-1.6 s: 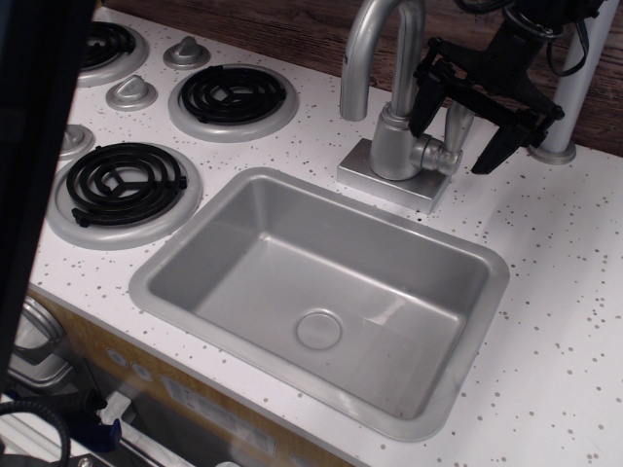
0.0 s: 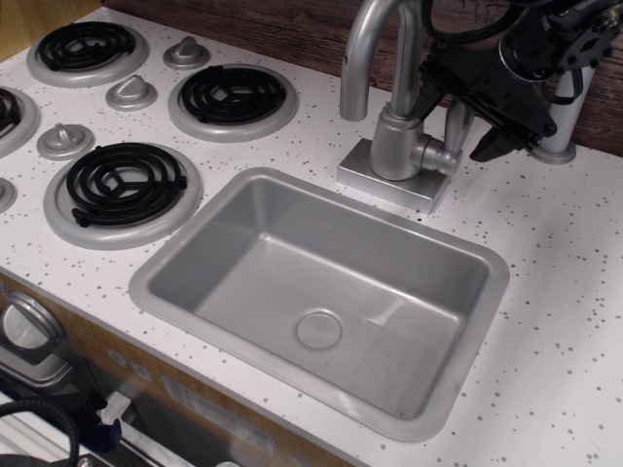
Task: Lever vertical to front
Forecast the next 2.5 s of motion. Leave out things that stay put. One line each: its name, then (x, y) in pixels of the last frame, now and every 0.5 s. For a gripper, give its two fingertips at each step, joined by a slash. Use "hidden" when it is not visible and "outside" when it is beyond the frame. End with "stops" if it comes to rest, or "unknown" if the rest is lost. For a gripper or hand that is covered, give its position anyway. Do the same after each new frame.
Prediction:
silver faucet lever: (455, 134) (455, 134) (453, 137) (446, 154) (439, 174) (437, 181)
black robot gripper: (414, 122)/(473, 160) (429, 108)/(471, 137) (434, 120)/(466, 138) (421, 156)/(454, 170) (412, 187)/(446, 200) (396, 188)/(450, 209)

